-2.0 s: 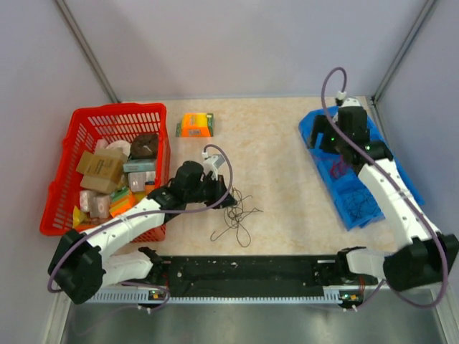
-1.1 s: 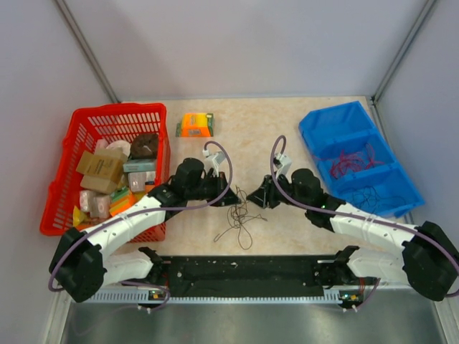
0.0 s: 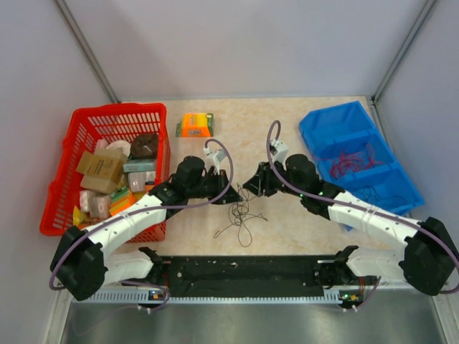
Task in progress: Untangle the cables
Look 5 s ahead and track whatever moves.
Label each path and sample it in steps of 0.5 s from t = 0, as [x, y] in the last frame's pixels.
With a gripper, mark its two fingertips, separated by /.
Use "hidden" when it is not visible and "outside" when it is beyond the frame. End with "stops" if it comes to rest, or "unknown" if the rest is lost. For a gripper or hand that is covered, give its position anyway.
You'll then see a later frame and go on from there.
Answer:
thin dark cable: [242, 213] [242, 213] [250, 207] [266, 194] [216, 203] [239, 212] [239, 217] [240, 219] [242, 213] [259, 189] [298, 136]
thin dark cable: [239, 218] [239, 218] [237, 216] [237, 210] [209, 192] [231, 205] [229, 216] [229, 219] [228, 220] [229, 218] [237, 216]
robot's left gripper: [242, 198]/[242, 198] [241, 198]/[241, 198] [236, 195]/[236, 195] [225, 193]/[225, 193] [202, 177]/[202, 177] [223, 190]/[223, 190] [230, 196]/[230, 196] [231, 197]/[231, 197] [224, 189]/[230, 192] [223, 207]/[231, 209] [231, 214]/[232, 214]
robot's right gripper: [244, 185]/[250, 183] [242, 191]/[242, 191] [243, 195]/[243, 195] [300, 157]/[300, 157] [355, 153]/[355, 154] [257, 201]/[265, 196] [240, 196]/[245, 188] [233, 195]/[233, 195] [239, 190]/[239, 190] [263, 152]/[263, 152] [308, 97]/[308, 96]

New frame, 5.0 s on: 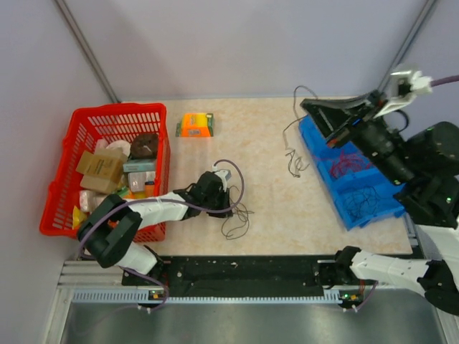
thin dark cable: [295, 138] [327, 123] [336, 115] [328, 129] [324, 134] stops
thin dark cable: [237, 216] [237, 216] [237, 216] [237, 216] [237, 216] [236, 216] [235, 216] [237, 211] [241, 197] [262, 169] [285, 144]
robot's left gripper: [230, 214]/[232, 214] [231, 208]/[231, 208] [230, 209]/[230, 209] [229, 207]/[229, 207] [230, 207]/[230, 207] [226, 204]/[230, 205] [224, 209]/[228, 209] [223, 208]/[227, 208] [222, 206]/[225, 206] [218, 203]/[222, 203] [218, 203]/[222, 204]
robot's right gripper: [303, 100]/[303, 100] [345, 50]/[345, 50] [366, 61]/[366, 61] [354, 91]/[355, 91] [345, 118]/[348, 119] [279, 162]/[294, 160] [239, 218]/[250, 209] [243, 212]/[245, 211] [253, 193]/[253, 193] [271, 168]/[271, 168] [295, 135]/[296, 135]

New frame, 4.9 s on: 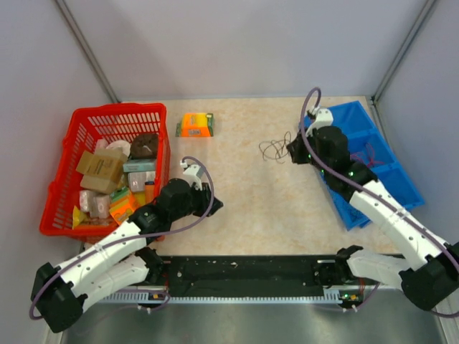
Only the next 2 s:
thin dark cable: [277, 148] [319, 125] [325, 132] stops
robot's left gripper: [218, 203]/[222, 204] [216, 203]/[221, 205] [212, 189]/[226, 194] [196, 165]/[218, 175] unknown
robot's right gripper: [289, 146]/[289, 146] [331, 117]/[331, 117] [313, 112]/[332, 116] [289, 167]/[309, 164] unknown

